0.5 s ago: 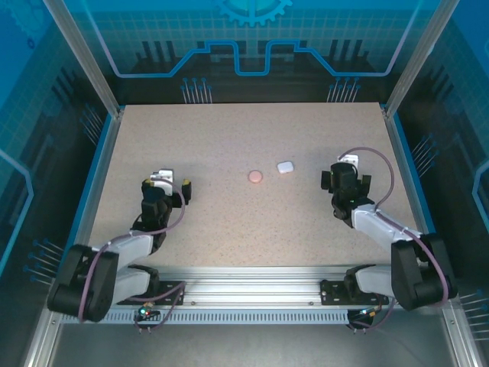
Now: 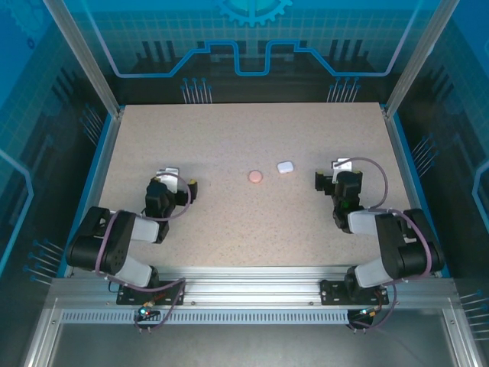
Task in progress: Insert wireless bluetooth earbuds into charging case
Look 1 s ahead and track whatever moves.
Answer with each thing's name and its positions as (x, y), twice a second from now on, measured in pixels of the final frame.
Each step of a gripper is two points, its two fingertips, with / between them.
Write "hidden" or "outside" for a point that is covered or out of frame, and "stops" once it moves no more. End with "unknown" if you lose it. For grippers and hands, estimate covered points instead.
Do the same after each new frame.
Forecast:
robot's left gripper: (164, 176)/(190, 179) (160, 167)/(185, 168) (160, 168)/(185, 168)

